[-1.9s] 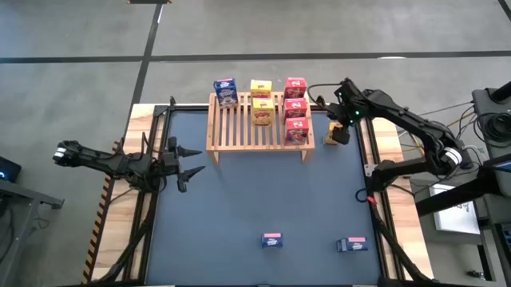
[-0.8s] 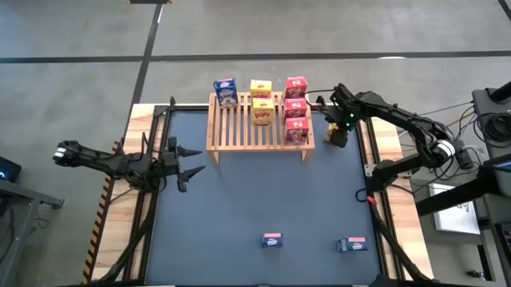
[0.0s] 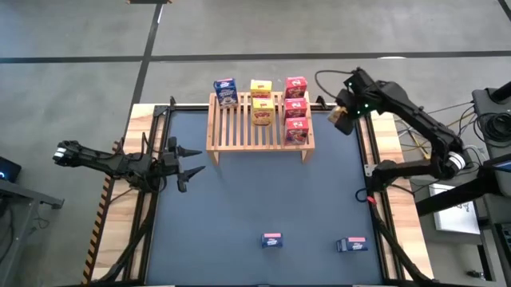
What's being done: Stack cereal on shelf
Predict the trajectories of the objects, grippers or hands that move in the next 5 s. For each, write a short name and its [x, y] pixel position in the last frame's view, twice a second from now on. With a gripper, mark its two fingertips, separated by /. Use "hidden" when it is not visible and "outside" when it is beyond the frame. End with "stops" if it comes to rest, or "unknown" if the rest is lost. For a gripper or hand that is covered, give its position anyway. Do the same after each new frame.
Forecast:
yellow cereal box: [339, 115] [344, 88] [342, 78] [323, 77] [295, 89] [279, 102] [272, 110] [269, 113] stops
robot's left gripper: [203, 153]/[206, 166] [203, 153]/[206, 166] [203, 154]/[206, 167] [203, 153]/[206, 166] [193, 137]/[196, 150] [211, 113]/[219, 138] [245, 97]/[252, 125] [263, 99]/[268, 125] [262, 105]/[265, 123] [262, 112]/[263, 120] [261, 117]/[261, 126]
robot's right gripper: [341, 118]/[344, 113] [346, 93]/[351, 88] [344, 84]/[348, 77] [329, 81]/[330, 74] [303, 94]/[302, 86] [286, 106]/[284, 98] [281, 118]/[278, 110] [278, 120]/[275, 112] [278, 119]/[275, 111] [278, 120]/[275, 110] [293, 115]/[289, 94]

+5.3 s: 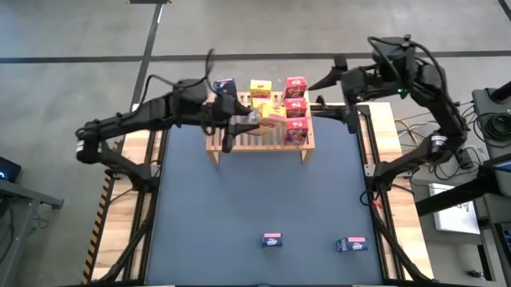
yellow cereal box: [266, 118] [259, 124] [266, 128] [265, 130] stops
robot's left gripper: [259, 116]/[259, 125] [255, 122]/[255, 130] [265, 127]/[265, 135] [258, 127]/[258, 134] [258, 128]/[258, 135] [259, 128]/[260, 137] [259, 128]/[260, 137] [259, 127]/[261, 139] [257, 126]/[259, 140] [239, 127]/[242, 142] [231, 146]/[233, 162]
robot's right gripper: [312, 114]/[307, 92] [320, 115]/[316, 93] [316, 117]/[311, 95] [316, 118]/[311, 97] [311, 122]/[307, 102] [310, 120]/[306, 100] [309, 121]/[304, 101] [308, 121]/[303, 101] [308, 121]/[303, 101] [308, 121]/[304, 101] [312, 122]/[307, 103]

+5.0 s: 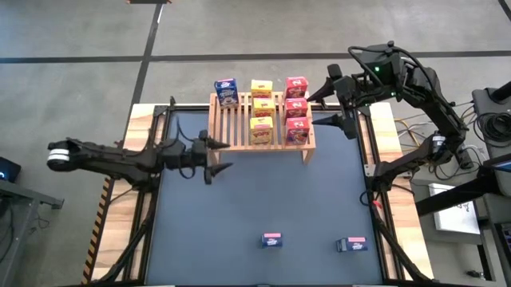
robot's left gripper: [231, 146]/[233, 162] [234, 183]/[235, 199] [235, 199]/[237, 215] [249, 214]/[250, 231] [261, 224]/[262, 242] [264, 227]/[264, 247] [268, 222]/[269, 248] [270, 230]/[271, 255] [268, 232]/[270, 253] [267, 230]/[268, 245] [271, 233]/[272, 245]
robot's right gripper: [312, 122]/[307, 103] [313, 125]/[308, 106] [317, 138]/[308, 119] stops

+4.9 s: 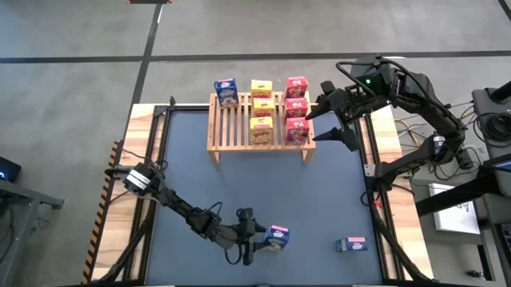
blue cereal box: [276, 238] [266, 216] [230, 165] [217, 131] [222, 112] [234, 114] [232, 112] stops
robot's left gripper: [271, 233]/[271, 245] [264, 215]/[265, 227] [225, 163]/[229, 173] [210, 129]/[215, 138] [218, 110]/[221, 119] [229, 111]/[232, 119] [225, 110]/[228, 118] [224, 109]/[227, 120] [220, 109]/[224, 122] [202, 115]/[207, 128] [200, 132]/[202, 145]
robot's right gripper: [313, 139]/[306, 121] [314, 141]/[306, 122] [314, 139]/[306, 121] [313, 139]/[305, 119] [312, 138]/[304, 119] [313, 139]/[305, 120] [313, 139]/[305, 121] [312, 139]/[304, 120] [310, 140]/[303, 121] [309, 137]/[304, 119] [327, 155]/[325, 137]

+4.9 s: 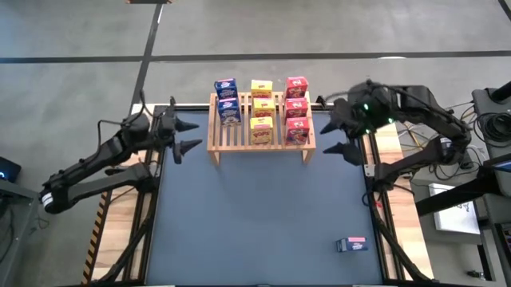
robot's left gripper: [199, 127]/[202, 140] [206, 141]/[207, 156] [222, 159]/[224, 176] [235, 181]/[236, 199] [239, 185]/[240, 202] stops
robot's right gripper: [322, 152]/[320, 135] [331, 184]/[329, 166] [337, 222]/[334, 204] [343, 229]/[341, 211] [345, 229]/[342, 210] [347, 229]/[343, 210] [355, 237]/[351, 219] [359, 244]/[355, 225] [356, 253]/[354, 229] [356, 255]/[353, 232] [355, 256]/[353, 234]

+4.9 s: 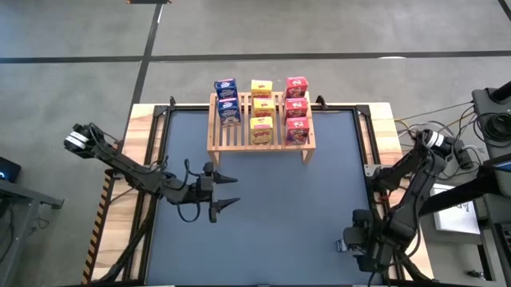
robot's right gripper: [355, 258]/[353, 235] [356, 251]/[354, 235] [355, 250]/[353, 237] [355, 251]/[353, 238] [354, 252]/[351, 239] [354, 253]/[351, 240] [353, 253]/[351, 240] [355, 254]/[352, 241] [356, 260]/[352, 246] [355, 256]/[352, 243] [354, 251]/[351, 238]

